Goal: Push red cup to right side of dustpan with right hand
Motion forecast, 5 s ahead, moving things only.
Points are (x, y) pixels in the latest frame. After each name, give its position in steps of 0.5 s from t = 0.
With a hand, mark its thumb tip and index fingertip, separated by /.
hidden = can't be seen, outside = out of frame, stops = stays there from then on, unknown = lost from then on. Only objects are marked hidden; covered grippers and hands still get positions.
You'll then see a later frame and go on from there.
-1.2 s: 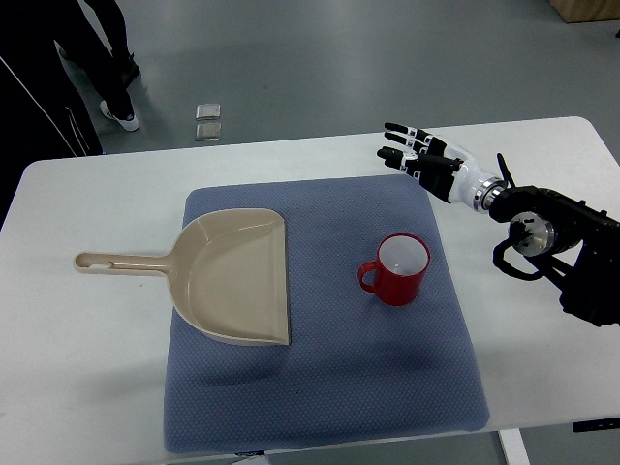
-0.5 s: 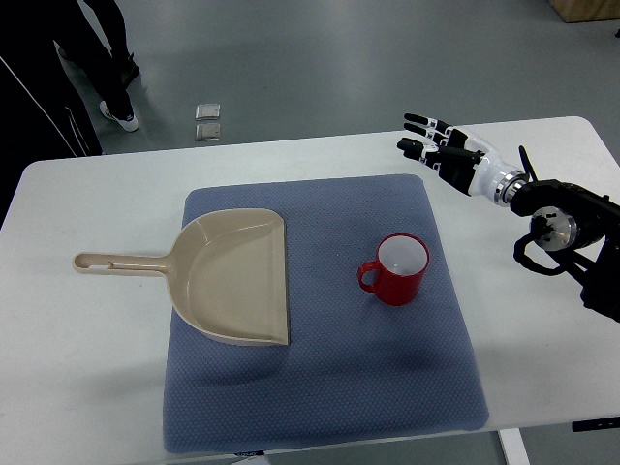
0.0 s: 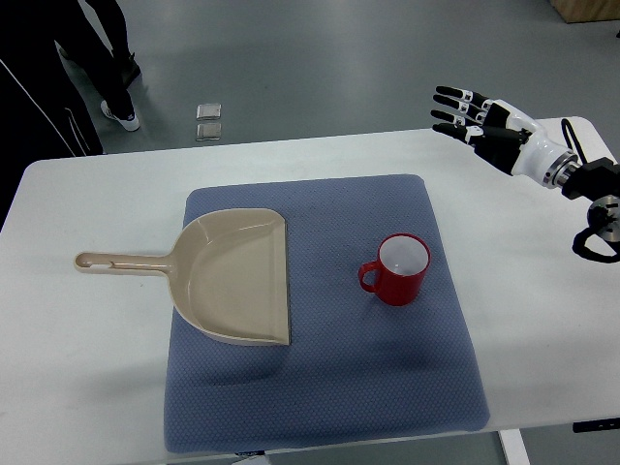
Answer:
red cup: (397, 269) (397, 269) (397, 269) (397, 269) (397, 269) (397, 269) (394, 270) (386, 274) (377, 278) (363, 286) (344, 292)
right robot hand: (433, 127)/(434, 98) (464, 193)/(445, 142) (461, 253)/(434, 199) (442, 275)/(413, 221) (421, 278)/(395, 224) (403, 282)/(379, 227) (388, 286)/(365, 232) (377, 291)/(355, 235) (366, 296)/(345, 240) (352, 303)/(331, 246) (335, 308)/(313, 249)

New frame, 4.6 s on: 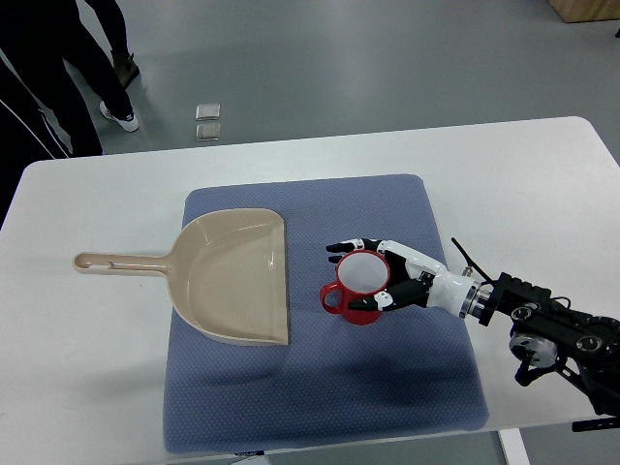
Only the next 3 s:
red cup: (358, 288) (339, 293) (330, 298) (324, 301) (324, 303) (338, 299) (336, 303)
right robot hand: (348, 305)/(326, 248) (330, 308)/(309, 250) (321, 313)/(299, 253) (316, 317)/(293, 256) (315, 318)/(292, 256) (334, 306)/(309, 247) (381, 260)/(356, 201)

